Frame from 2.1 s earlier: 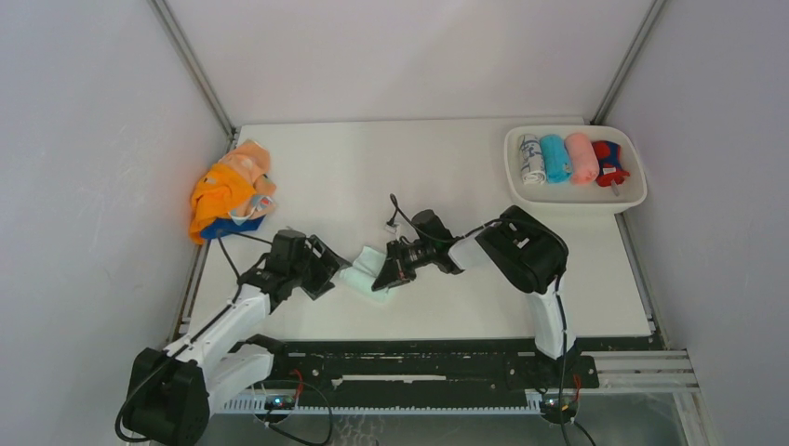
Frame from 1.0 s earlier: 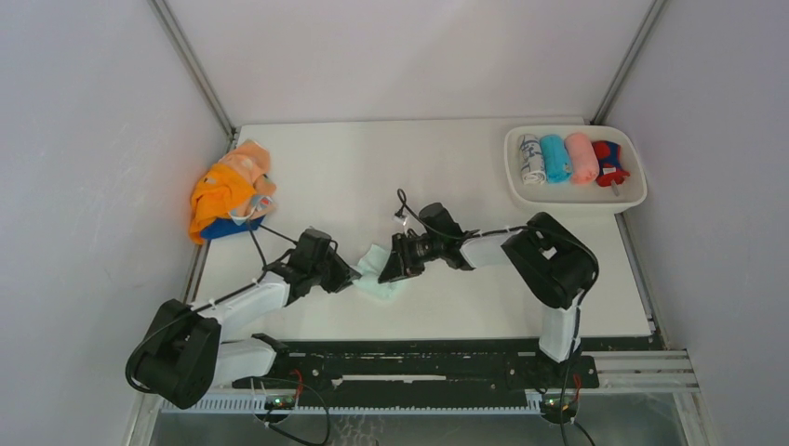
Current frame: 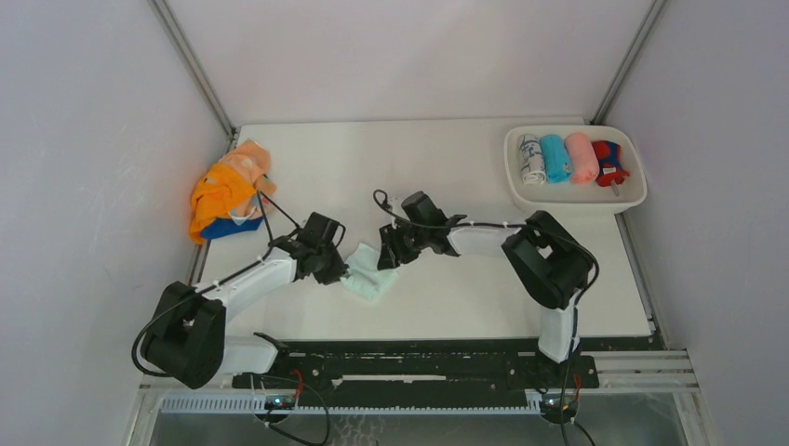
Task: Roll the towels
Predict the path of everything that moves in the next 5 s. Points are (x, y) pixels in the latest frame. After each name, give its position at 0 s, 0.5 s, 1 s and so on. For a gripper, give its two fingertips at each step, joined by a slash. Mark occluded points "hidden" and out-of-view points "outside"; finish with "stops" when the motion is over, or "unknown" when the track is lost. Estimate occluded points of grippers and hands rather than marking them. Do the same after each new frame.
mint green towel: (367, 274) (367, 272) (369, 271) (370, 270) (375, 266) (382, 263) (386, 262) (381, 267) (373, 275) hidden hidden
robot's left gripper: (342, 276)/(346, 274) (341, 275)/(345, 274) (341, 276)/(345, 274) (337, 274)/(346, 269) (334, 273)/(352, 256) (352, 270)/(367, 252) (359, 267)/(371, 253) (372, 261)/(377, 254) (356, 267)/(362, 262) (345, 273)/(353, 268) (340, 272)/(348, 266)
robot's right gripper: (378, 268)/(386, 264) (354, 301)/(365, 278) (358, 306)/(364, 285) (367, 293)/(368, 292) (380, 282)/(380, 281) (387, 277)/(387, 276) (391, 273)/(392, 273) (394, 269)/(397, 269) (395, 267)/(410, 262) (365, 295)/(382, 272) (354, 291)/(370, 270)

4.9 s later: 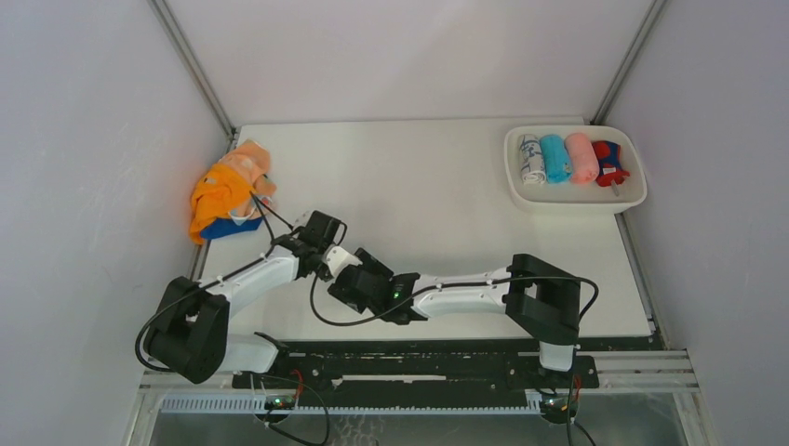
mint green towel: hidden (367, 276) (367, 272) (368, 274) (372, 278) (376, 276) (381, 275) (385, 275) (385, 276) (383, 275) hidden
robot's left gripper: (341, 272)/(348, 266) (345, 273)/(352, 267) (346, 273)/(353, 268) (346, 279)/(354, 271) (340, 284)/(354, 265) (349, 279)/(362, 259) (362, 273)/(371, 259) (367, 270)/(374, 261) stops
robot's right gripper: (354, 291)/(370, 269) (360, 303)/(373, 283) (357, 302)/(367, 283) (372, 292)/(373, 291) (382, 286)/(383, 285) (390, 281)/(391, 281) (392, 281)/(393, 281) (383, 281)/(398, 271) (379, 281)/(395, 259) (383, 284)/(400, 262) (371, 288)/(386, 262)

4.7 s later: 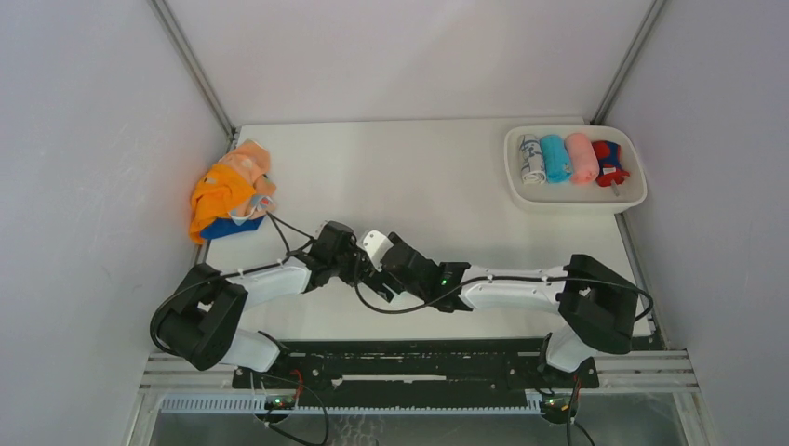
mint green towel: (382, 275) hidden hidden hidden hidden hidden hidden hidden (534, 178) (539, 187) (542, 194)
robot's left gripper: (370, 273)/(378, 264) (371, 273)/(379, 264) (371, 273)/(379, 264) (371, 273)/(380, 264) (372, 273)/(380, 264) (367, 274)/(379, 261) (307, 231)/(326, 212) (256, 221)/(290, 205) (247, 225)/(283, 210) stops
robot's right gripper: (376, 282)/(392, 258) (373, 296)/(387, 270) (376, 294)/(388, 271) (379, 292)/(392, 269) (379, 288)/(389, 270) (387, 279)/(388, 276) (421, 251)/(424, 248) (504, 180)/(509, 179) (550, 167)/(554, 169) (557, 196)/(559, 199) (553, 198)/(556, 200)

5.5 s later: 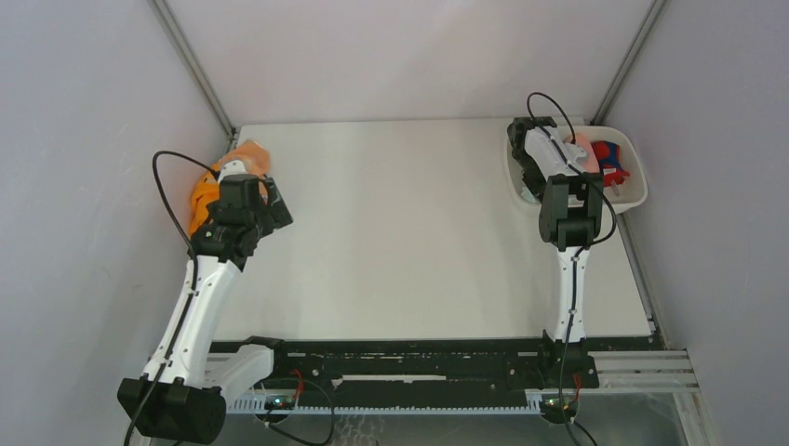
orange towel: (218, 197) (218, 197) (218, 197) (218, 197) (218, 197) (218, 197) (218, 197) (218, 197) (218, 197) (217, 198) (201, 190)
robot's left gripper: (244, 228)/(280, 213) (243, 228)/(279, 212) (243, 228)/(278, 213) (243, 228)/(278, 212) (243, 228)/(278, 212) (239, 226)/(275, 209) (229, 227)/(263, 207) (210, 226)/(236, 203) (215, 184)/(232, 173) (232, 191)/(232, 191) (163, 147)/(163, 147)
robot's right gripper: (546, 199)/(548, 202) (539, 194)/(544, 203) (535, 192)/(543, 206) (533, 186)/(543, 203) (532, 179)/(543, 198) (528, 179)/(548, 200) (530, 193)/(561, 216) (489, 214)/(521, 222) (483, 219)/(515, 222) stops

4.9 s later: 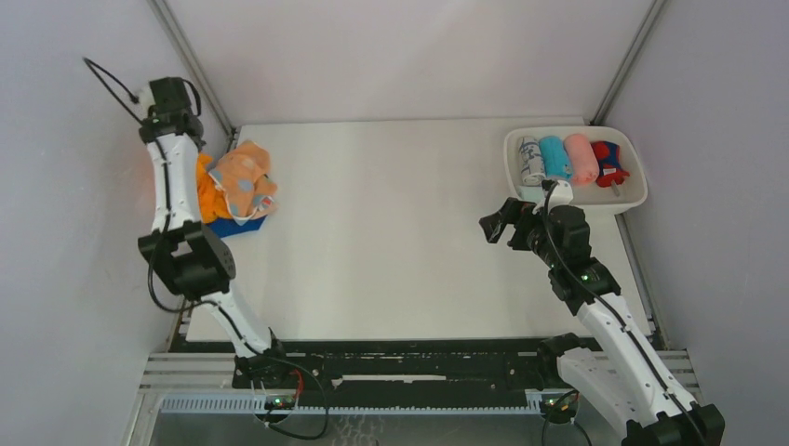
orange towel: (203, 191) (176, 185) (281, 153) (378, 191) (396, 210) (394, 216) (392, 222) (392, 223) (391, 223) (391, 222) (389, 209)
robot's left gripper: (180, 157)/(180, 157) (113, 102)/(113, 102) (248, 60)/(248, 60) (338, 130)/(340, 129) (295, 229)/(309, 221) (322, 261)/(348, 256) (326, 270)/(343, 269) (332, 268)/(334, 267) (327, 266)/(327, 266) (324, 269)/(324, 269) (304, 245)/(304, 245)
robot's right gripper: (481, 221)/(513, 224) (479, 221)/(511, 223) (483, 223)/(514, 223) (483, 226)/(515, 225) (453, 245)/(484, 241) (449, 236)/(481, 235) (445, 219)/(473, 219) (448, 215)/(472, 214) (454, 218)/(466, 217) (455, 219)/(464, 218) (479, 197)/(479, 197)

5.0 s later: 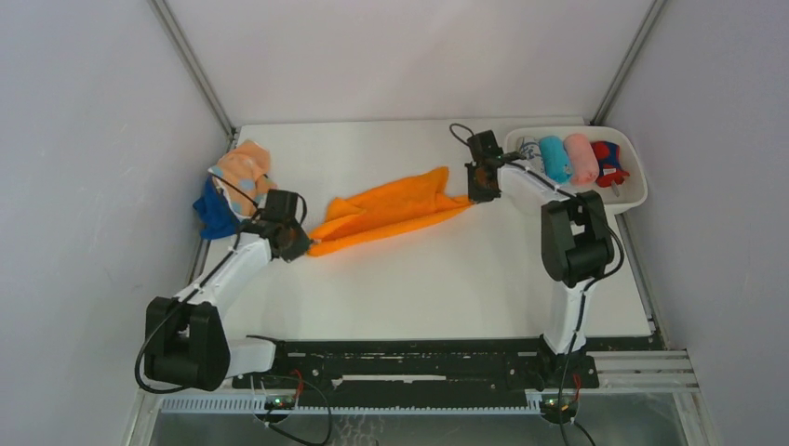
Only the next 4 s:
orange towel: (388, 211) (401, 157) (399, 205) (384, 177) (396, 199) (391, 189) (397, 209) (400, 239) (402, 240)
robot's left gripper: (305, 250)/(305, 250) (276, 168)/(276, 168) (292, 202)/(292, 202) (294, 170)/(294, 170) (292, 184)/(292, 184) (298, 162)/(298, 161) (315, 255)/(316, 254) (303, 292)/(314, 276) (310, 263)/(326, 249)
robot's right gripper: (477, 200)/(478, 200) (511, 132)/(512, 132) (511, 167)/(511, 167) (489, 143)/(489, 143) (506, 150)/(507, 150) (494, 147)/(495, 147) (491, 226)/(492, 226) (486, 265)/(501, 267) (474, 249)/(488, 251)

